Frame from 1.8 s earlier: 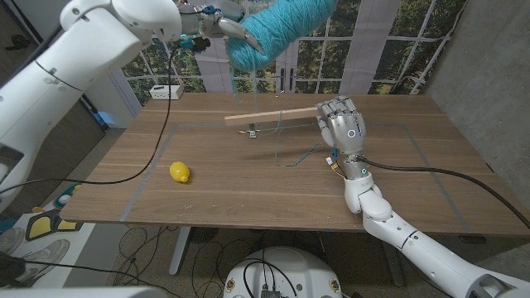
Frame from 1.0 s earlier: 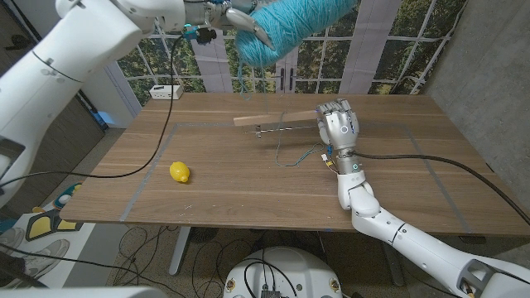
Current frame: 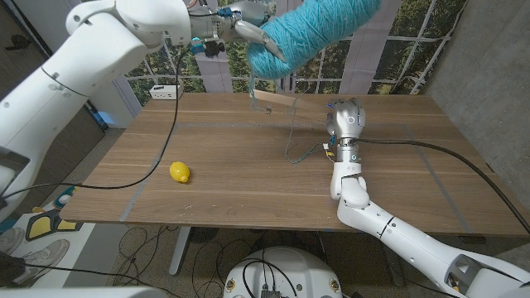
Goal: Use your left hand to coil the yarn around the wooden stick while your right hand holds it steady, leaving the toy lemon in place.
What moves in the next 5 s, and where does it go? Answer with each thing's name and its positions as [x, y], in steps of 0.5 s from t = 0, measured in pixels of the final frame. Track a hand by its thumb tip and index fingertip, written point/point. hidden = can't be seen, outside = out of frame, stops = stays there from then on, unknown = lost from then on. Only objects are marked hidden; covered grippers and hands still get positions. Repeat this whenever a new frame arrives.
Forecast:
turquoise yarn skein: [315, 33] [307, 43] [299, 53] [290, 63] [277, 70] [264, 75] [253, 77] [247, 76] [244, 69] [243, 57] [246, 41]
wooden stick hanger with metal clips: [297, 105] [309, 98] [322, 91] [333, 84] [340, 76] [345, 69] [348, 64] [344, 63] [328, 68] [310, 80] [293, 97]
left robot hand: [287, 61]/[289, 25] [280, 75]/[281, 39] [273, 89]/[273, 54] [267, 101]/[265, 67] [261, 105]/[255, 77] [256, 108]/[245, 85] [254, 106]/[239, 91] [252, 101]/[237, 90] [251, 93]/[236, 85] [249, 82]/[235, 74] [249, 70]/[235, 57]
right robot hand: [330, 115]/[328, 104] [338, 111]/[339, 99] [347, 106]/[350, 94] [356, 102]/[361, 89] [363, 98]/[369, 86] [369, 95]/[376, 83] [370, 93]/[379, 82] [366, 92]/[375, 81] [355, 92]/[363, 80] [344, 95]/[349, 81] [335, 102]/[335, 88]

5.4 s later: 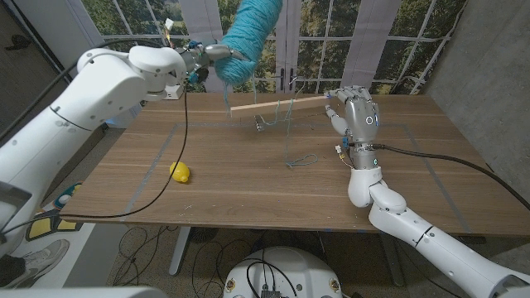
turquoise yarn skein: [251, 32] [263, 22] [270, 17] [280, 14] [295, 19] [301, 33] [296, 46] [282, 58] [273, 63] [261, 55] [244, 62]
wooden stick hanger with metal clips: [284, 107] [277, 120] [273, 121] [275, 117] [279, 111] [289, 100] [302, 90] [318, 83] [326, 78] [329, 76] [333, 80]
left robot hand: [250, 60]/[238, 43] [257, 47]/[246, 24] [263, 42]/[254, 16] [272, 37]/[266, 9] [281, 44]/[278, 12] [283, 60]/[279, 27] [279, 77]/[272, 46] [270, 90]/[262, 60] [265, 96]/[252, 67] [257, 90]/[237, 66] [246, 95]/[224, 78]
right robot hand: [327, 107]/[325, 94] [319, 113]/[315, 101] [314, 114]/[310, 103] [313, 114]/[309, 102] [317, 111]/[314, 99] [325, 107]/[322, 93] [333, 103]/[333, 89] [340, 101]/[345, 87] [347, 101]/[354, 87] [355, 103]/[364, 89] [361, 107]/[370, 92]

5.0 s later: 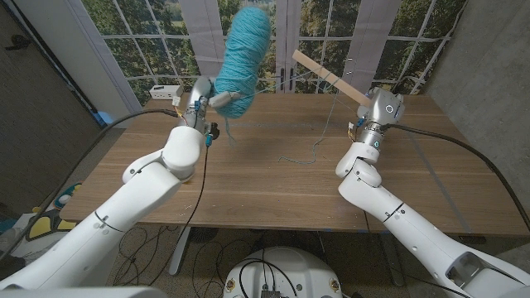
turquoise yarn skein: [243, 63] [229, 72] [216, 80] [207, 94] [204, 109] [202, 120] [203, 125] [197, 130] [193, 137] stops
wooden stick hanger with metal clips: [334, 80] [330, 93] [325, 105] [323, 119] [319, 138] [316, 146] [316, 138] [320, 141] stops
left robot hand: [245, 95]/[224, 79] [232, 100]/[211, 84] [219, 104]/[198, 90] [210, 114]/[190, 101] [204, 124]/[186, 113] [201, 134]/[184, 120] [200, 139]/[186, 122] [200, 128]/[183, 113] [203, 117]/[181, 102] [200, 105]/[183, 90] [208, 81]/[194, 73]
right robot hand: [362, 107]/[370, 92] [361, 112]/[367, 96] [360, 117]/[363, 101] [359, 123]/[359, 108] [354, 133]/[351, 119] [350, 137]/[347, 123] [348, 135]/[345, 121] [345, 130]/[346, 113] [341, 124]/[345, 109] [339, 114]/[346, 105] [342, 99]/[347, 93]

